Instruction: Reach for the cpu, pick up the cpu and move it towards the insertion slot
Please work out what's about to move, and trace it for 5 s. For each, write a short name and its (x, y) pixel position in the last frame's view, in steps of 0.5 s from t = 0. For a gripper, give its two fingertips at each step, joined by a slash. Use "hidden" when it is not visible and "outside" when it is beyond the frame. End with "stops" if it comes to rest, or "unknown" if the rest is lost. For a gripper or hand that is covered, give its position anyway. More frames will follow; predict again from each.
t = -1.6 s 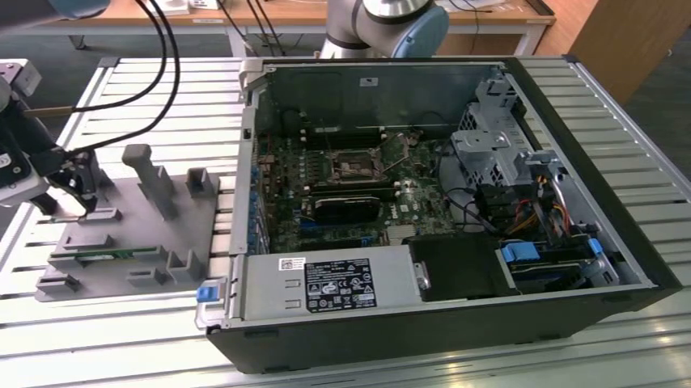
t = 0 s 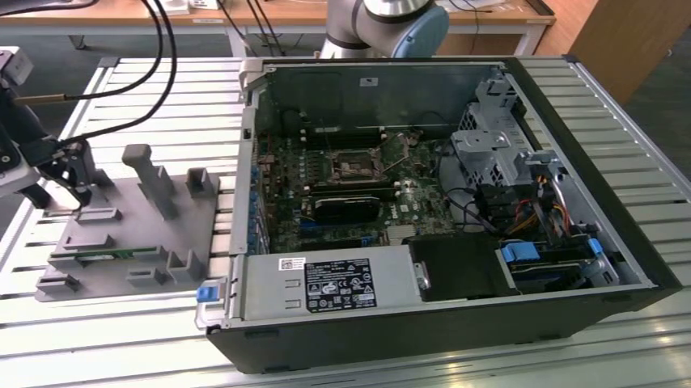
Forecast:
square silver CPU: (62, 198) (59, 196) (56, 193) (54, 191) (52, 189) (50, 187) (48, 185) (46, 183) (43, 180) (39, 176) (35, 172)
gripper: (88, 197)/(52, 200) (86, 194)/(49, 197) (83, 191)/(46, 194) (81, 189)/(43, 192) (79, 186)/(41, 189) (77, 184)/(39, 187) (75, 181)/(36, 184) (73, 179)/(33, 181) (70, 176)/(30, 178) (68, 173)/(28, 176) (65, 170)/(25, 172)

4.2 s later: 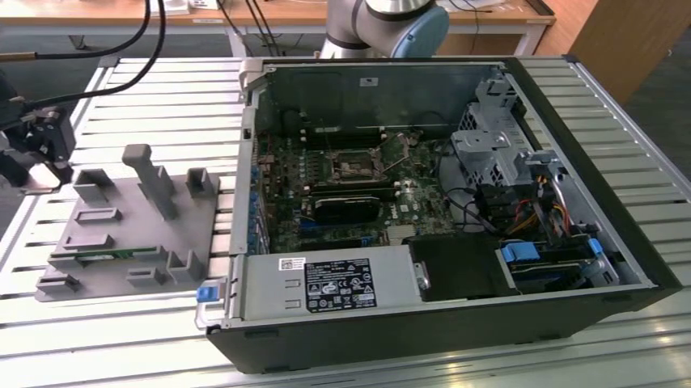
square silver CPU: (42, 179) (38, 175) (33, 171) (29, 167) (23, 160) (17, 153) (12, 147) (6, 141) (3, 136) (1, 133) hidden
gripper: (69, 175)/(29, 177) (67, 172)/(27, 175) (64, 168)/(23, 171) (59, 163)/(17, 165) (54, 156)/(11, 159) (47, 148)/(3, 151) (42, 142)/outside (38, 137)/outside (34, 133)/outside (29, 127)/outside (24, 121)/outside

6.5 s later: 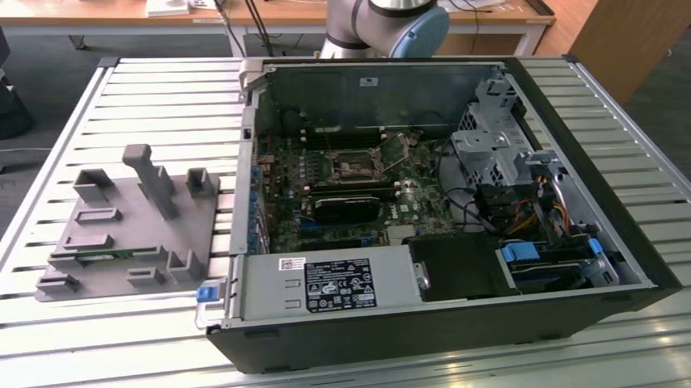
square silver CPU: hidden hidden hidden hidden hidden hidden hidden hidden (18, 80) (25, 80) (33, 80)
gripper: (6, 98)/outside outside outside outside (4, 77)/outside (17, 77)/outside (30, 77)/outside (44, 77)/outside (52, 76)/(1, 78) (59, 76)/(7, 78) (68, 76)/(17, 78)

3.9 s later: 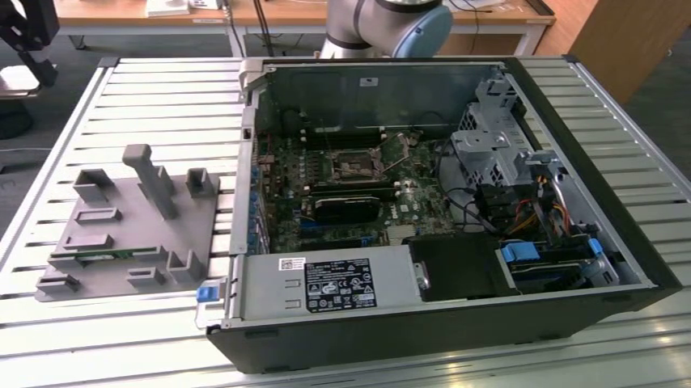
square silver CPU: (16, 80) (24, 80) (32, 80) (40, 80) (47, 80) (53, 80) (60, 80) (67, 79) (73, 79) (79, 79) (84, 79)
gripper: (51, 76)/outside (57, 76)/(6, 78) (66, 76)/(15, 78) (74, 76)/(23, 77) (81, 76)/(31, 77) (88, 76)/(37, 77) (94, 76)/(44, 77) (100, 76)/(50, 77) (106, 75)/(56, 77) (111, 75)/(61, 77) (116, 75)/(66, 77)

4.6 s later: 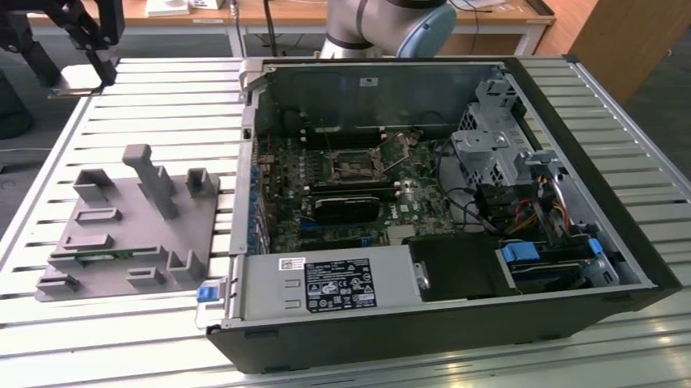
square silver CPU: (80, 79) (85, 79) (90, 79) (95, 79) (99, 79) (104, 79) (109, 78) (114, 78) (119, 78) (125, 78) (131, 78)
gripper: (112, 75)/(62, 77) (117, 75)/(67, 77) (121, 75)/(72, 77) (126, 75)/(77, 76) (130, 75)/(81, 76) (135, 75)/(86, 76) (139, 75)/(90, 76) (145, 75)/(96, 76) (150, 75)/(102, 76) (156, 74)/(108, 76) (162, 74)/(114, 76)

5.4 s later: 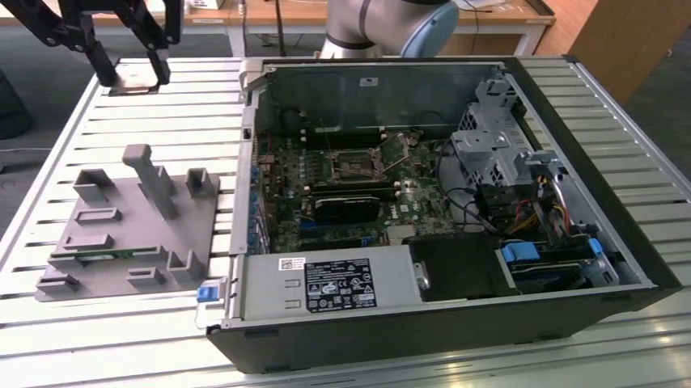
square silver CPU: (136, 78) (142, 78) (148, 78) (155, 78) (160, 78) (165, 77) (172, 77) (176, 77) (182, 77) (190, 77) (197, 77)
gripper: (167, 74)/(119, 76) (173, 74)/(126, 76) (179, 74)/(131, 75) (184, 74)/(137, 75) (189, 74)/(143, 75) (195, 74)/(148, 75) (201, 74)/(154, 75) (206, 74)/(160, 75) (212, 73)/(166, 75) (219, 73)/(173, 75) (226, 73)/(181, 75)

